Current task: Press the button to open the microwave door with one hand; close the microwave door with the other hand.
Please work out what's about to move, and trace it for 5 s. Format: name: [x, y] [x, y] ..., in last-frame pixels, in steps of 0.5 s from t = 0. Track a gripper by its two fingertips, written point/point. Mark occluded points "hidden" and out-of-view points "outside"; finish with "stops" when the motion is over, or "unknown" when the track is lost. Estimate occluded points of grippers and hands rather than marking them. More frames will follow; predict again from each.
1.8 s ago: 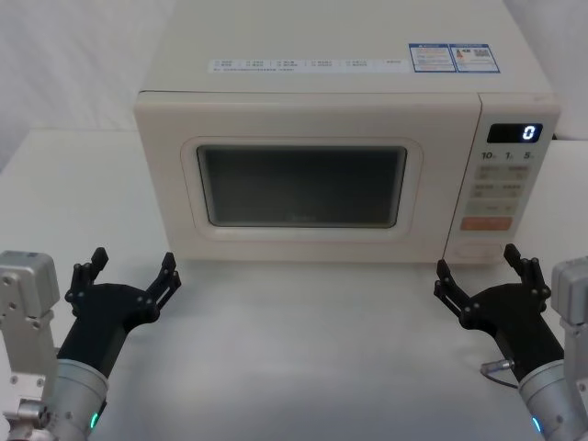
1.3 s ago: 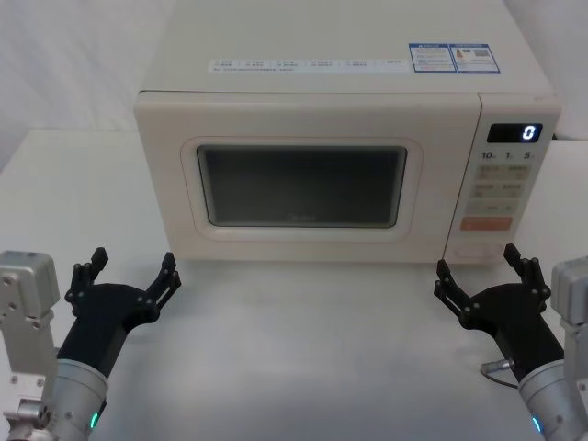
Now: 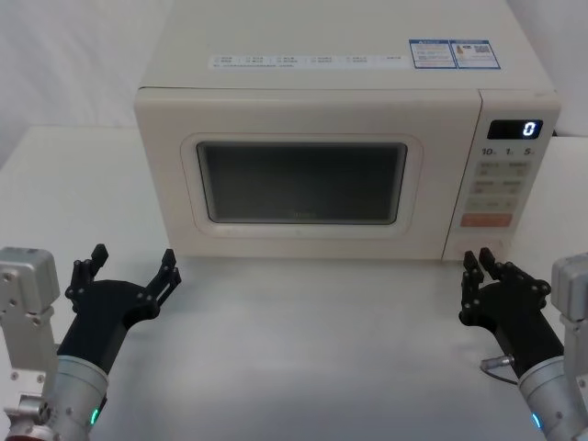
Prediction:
right gripper: [469, 255]/[484, 251] [471, 254]/[482, 251] [473, 253]/[481, 252] [503, 241]/[511, 240] [527, 258]/[535, 257] [501, 256]/[508, 256] [475, 255]/[481, 255] [473, 251]/[479, 251] stops

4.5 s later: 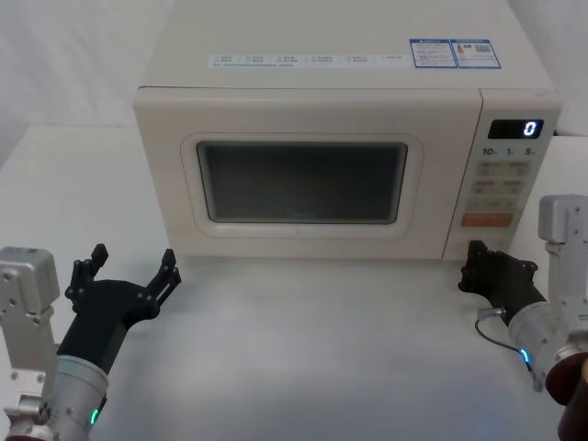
cream microwave door with window: [308, 175] [308, 175] [308, 175] [304, 211] [242, 247] [187, 268] [180, 268] stops
right gripper: [473, 243]/[480, 243] [472, 247]/[479, 247] [471, 243]/[478, 243] [467, 241]/[474, 241] [468, 242]/[475, 242] [469, 243]/[476, 243] [472, 246]/[480, 246] [483, 239]/[491, 239] [514, 211]/[521, 210] [558, 195]/[566, 194] [559, 197]/[574, 196]

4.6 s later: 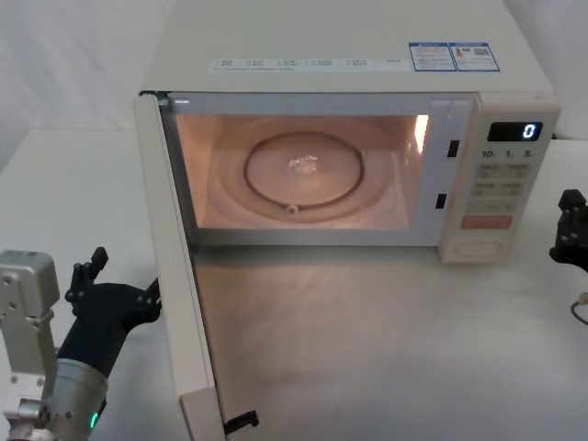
left gripper: [102, 251]/[169, 255] [102, 251]/[169, 255] [102, 251]/[169, 255] [102, 251]/[169, 255] [102, 250]/[169, 255] [102, 249]/[169, 254] [102, 247]/[169, 252] [112, 247]/[160, 251] [124, 252]/[145, 254] [130, 255]/[137, 256] [129, 256]/[136, 257]
right gripper: [567, 193]/[575, 192] [557, 199]/[573, 197] [548, 204]/[572, 201] [538, 208]/[574, 203] [528, 209]/[583, 201] [522, 209]/[586, 200] stops

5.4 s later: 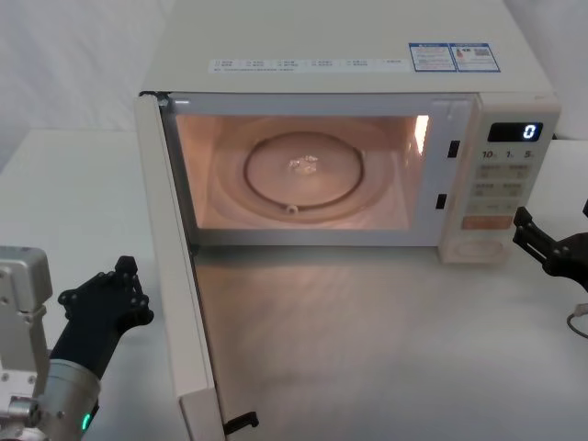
cream microwave door with window: [180, 268] [180, 268] [181, 268] [196, 269] [256, 269] [289, 250] [302, 227] [307, 208] [310, 193] [310, 185] [309, 182]
left gripper: [124, 258]/[131, 259] [85, 239]/[92, 240] [82, 210]/[90, 213] [152, 207]/[159, 213] [219, 210]/[226, 217] [279, 208]/[286, 214] [329, 195]/[335, 200] [350, 172]/[357, 177] [357, 152]/[363, 157] [362, 134]/[368, 139] [371, 129]/[377, 134]

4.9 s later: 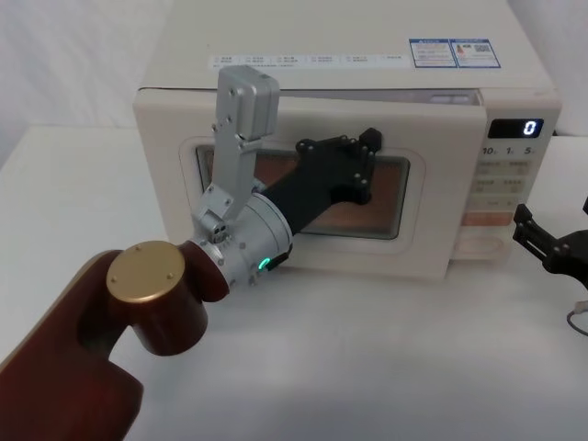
left gripper: [371, 130]/[378, 135] [369, 124]/[376, 128] [370, 119]/[377, 123] [372, 121]/[379, 126] [387, 129]/[394, 134] [372, 162]/[378, 167] [309, 184]/[315, 188] [195, 183]/[202, 186] [111, 199]/[118, 201] [85, 222]/[92, 223] [91, 233]/[98, 234]

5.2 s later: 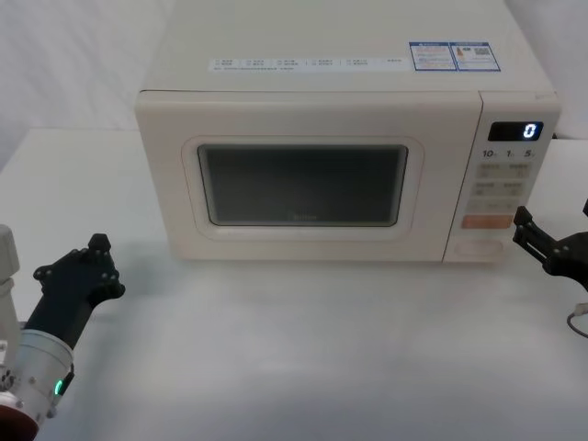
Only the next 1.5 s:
left gripper: [97, 236]/[104, 237] [100, 241]/[111, 241] [91, 238]/[122, 239] [84, 236]/[131, 239]

